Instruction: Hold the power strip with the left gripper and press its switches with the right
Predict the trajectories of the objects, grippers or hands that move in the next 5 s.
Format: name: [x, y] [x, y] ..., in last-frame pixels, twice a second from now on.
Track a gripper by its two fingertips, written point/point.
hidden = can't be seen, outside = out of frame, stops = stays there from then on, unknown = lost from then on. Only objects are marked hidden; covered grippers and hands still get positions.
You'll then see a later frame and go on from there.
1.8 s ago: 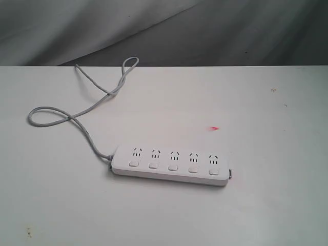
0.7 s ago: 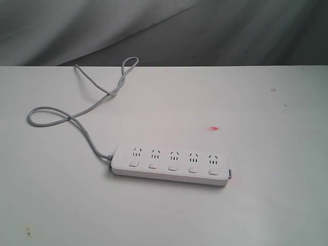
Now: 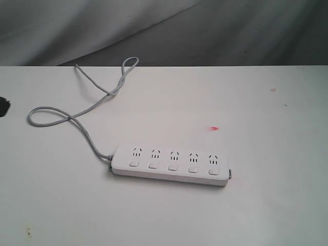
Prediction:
left gripper: [9, 102]/[10, 105] [81, 127]/[81, 130] [96, 123]/[97, 134] [109, 121]/[110, 140] [115, 126]/[114, 154] [121, 131]/[118, 169] [126, 137]/[121, 180] [126, 143]/[120, 184] [125, 146]/[122, 179] stops

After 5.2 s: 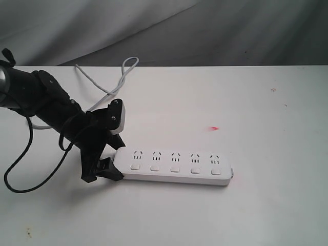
right gripper: outside outside outside outside outside [148, 122]/[148, 126] [145, 127]/[144, 135] [134, 141]/[133, 147] [127, 152]/[128, 154] [126, 160]/[127, 163] [127, 161]/[127, 163]

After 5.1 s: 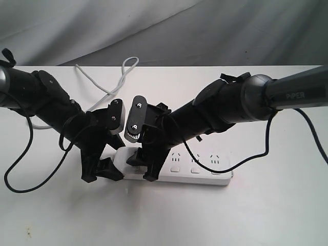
right gripper: [127, 161]/[128, 163] [127, 162]/[128, 165] [128, 162]/[129, 165] [128, 162]/[128, 165] [135, 162]/[136, 165] [143, 162]/[143, 165] [150, 162]/[151, 165] [149, 164]/[150, 166] [147, 165]/[148, 167] stops

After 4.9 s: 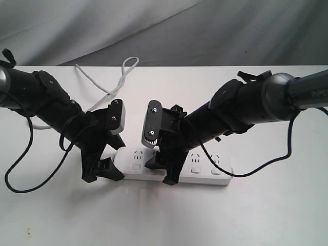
right gripper: [145, 164]/[146, 166] [146, 161]/[147, 163] [151, 153]/[152, 155] [161, 158]/[162, 160] [164, 160]/[165, 163] [167, 165]/[168, 167] [169, 166]/[169, 168] [169, 153]/[170, 155] [179, 150]/[179, 152] [187, 157]/[188, 159] [189, 162]/[189, 164]

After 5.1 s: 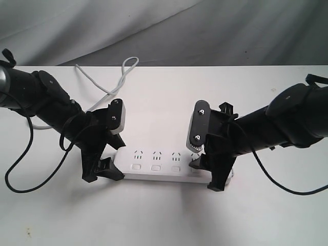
right gripper: [189, 163]/[190, 166] [191, 166]/[191, 168] [191, 166]/[191, 168] [186, 166]/[187, 168] [186, 165]/[187, 167] [189, 163]/[189, 165] [200, 160]/[201, 162] [208, 168]/[209, 170] stops

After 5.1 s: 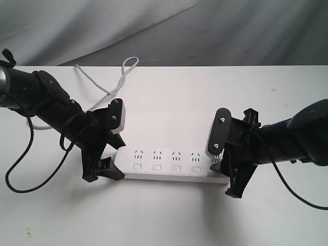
right gripper: [210, 166]/[211, 169] [208, 161]/[209, 163] [206, 165]/[206, 167] [206, 163]/[207, 166] [207, 164]/[207, 166] [207, 146]/[207, 148] [204, 125]/[204, 128] [208, 98]/[206, 104] [267, 34]/[263, 41] [320, 71]/[314, 77] outside

